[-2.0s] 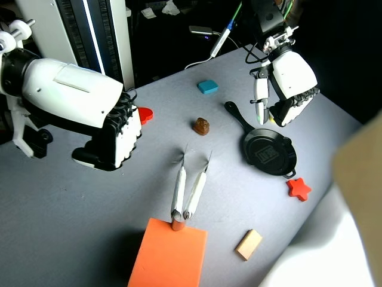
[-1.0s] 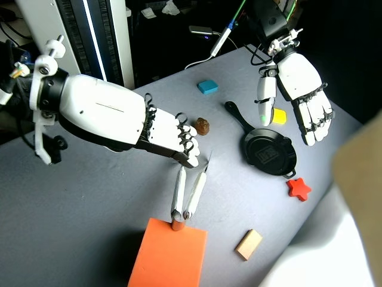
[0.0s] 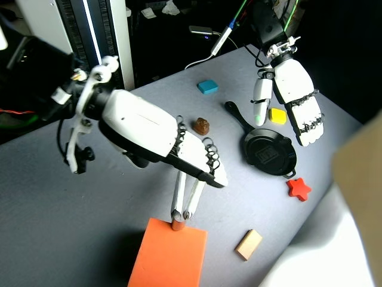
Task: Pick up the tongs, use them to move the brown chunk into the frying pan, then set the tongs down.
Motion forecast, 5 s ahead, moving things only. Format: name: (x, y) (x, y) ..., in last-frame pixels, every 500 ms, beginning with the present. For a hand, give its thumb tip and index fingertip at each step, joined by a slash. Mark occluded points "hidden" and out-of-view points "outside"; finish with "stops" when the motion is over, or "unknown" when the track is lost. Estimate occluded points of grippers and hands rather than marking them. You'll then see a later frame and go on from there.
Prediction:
left robot hand: (147, 163)/(220, 166) (166, 165)/(232, 175) (171, 172)/(230, 183) (172, 181)/(226, 190) (170, 187)/(223, 198) (171, 191)/(222, 202) (172, 193)/(222, 203) (173, 193)/(214, 203) (173, 192)/(208, 200) (173, 191)/(204, 197) (172, 189)/(200, 194)
right robot hand: (259, 125)/(304, 145) (255, 124)/(300, 144) (253, 126)/(298, 145) (251, 127)/(297, 147) stops

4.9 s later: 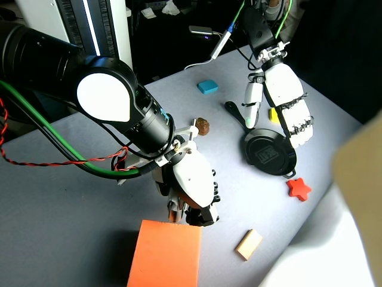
metal tongs: (185, 185) (180, 181) (172, 164) (167, 146) (165, 133) (171, 135) (175, 137) (177, 139) (178, 141) (180, 142) (181, 142)
left robot hand: (173, 190)/(201, 194) (168, 185)/(196, 191) (159, 167)/(187, 176) (155, 148)/(181, 160) (154, 133)/(177, 147) (161, 135)/(182, 148) (166, 136)/(186, 149) (168, 138)/(187, 150) (169, 140)/(188, 150) (171, 141)/(190, 151) (172, 141)/(191, 151)
right robot hand: (249, 127)/(294, 147) (251, 128)/(297, 147) (252, 128)/(297, 146) (256, 128)/(300, 146) (259, 128)/(302, 145) (261, 129)/(303, 145) stops

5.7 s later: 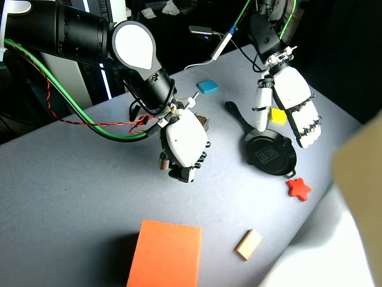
metal tongs: (183, 143) (183, 143) (183, 142) (183, 142) (185, 140) (187, 138) (196, 138) (209, 141) (224, 146) (238, 158) (239, 162)
brown chunk: (201, 124) (201, 124) (201, 124) (203, 125) (207, 126) (211, 127) (221, 128) (235, 129) (250, 133) (261, 145) (259, 149)
left robot hand: (174, 142)/(193, 151) (175, 141)/(192, 150) (175, 140)/(192, 149) (177, 139)/(192, 148) (179, 136)/(193, 146) (182, 133)/(194, 144) (190, 133)/(202, 145) (203, 136)/(215, 148) (218, 141)/(230, 154) (233, 153)/(245, 165) (234, 157)/(247, 169)
right robot hand: (261, 131)/(303, 147) (261, 131)/(303, 147) (261, 131)/(303, 148) (262, 131)/(303, 148) (262, 131)/(304, 148) (262, 131)/(305, 148) (267, 131)/(309, 147) (274, 131)/(316, 146) (283, 131)/(325, 144) (295, 130)/(336, 140) (298, 129)/(338, 138)

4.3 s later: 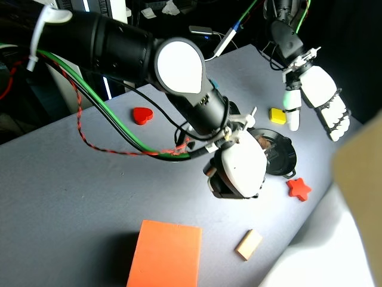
metal tongs: (237, 156) (238, 161) (241, 162) (241, 163) (241, 163) (243, 162) (245, 159) (238, 152) (220, 143) (185, 147) (177, 156)
brown chunk: (262, 143) (260, 148) (259, 151) (258, 153) (258, 153) hidden hidden hidden (258, 155) stops
left robot hand: (232, 151)/(245, 164) (233, 156)/(246, 168) (236, 157)/(248, 169) (236, 158)/(248, 170) (236, 158)/(249, 172) (237, 156)/(252, 173) (237, 155)/(254, 174) (230, 150)/(248, 170) (210, 141)/(230, 163) (176, 146)/(199, 166) (168, 155)/(193, 171)
right robot hand: (294, 130)/(335, 141) (297, 129)/(337, 139) (297, 129)/(337, 139) (295, 130)/(335, 139) (294, 130)/(334, 139) (294, 130)/(334, 139) (294, 130)/(335, 140) (288, 131)/(328, 143) (275, 133)/(316, 148) (265, 133)/(307, 151) (259, 133)/(301, 152)

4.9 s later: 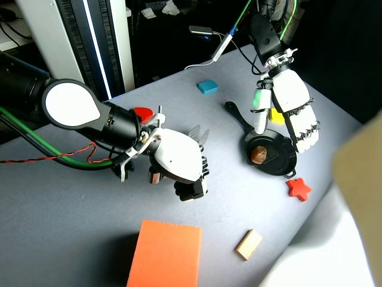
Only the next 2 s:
metal tongs: (178, 155) (175, 157) (176, 165) (174, 168) (173, 167)
left robot hand: (169, 154)/(193, 171) (167, 157)/(193, 173) (165, 165)/(203, 176) (156, 166)/(199, 172) (134, 155)/(169, 163)
right robot hand: (259, 133)/(301, 152) (259, 133)/(301, 152) (259, 133)/(301, 152) (259, 133)/(299, 152) (253, 133)/(277, 146)

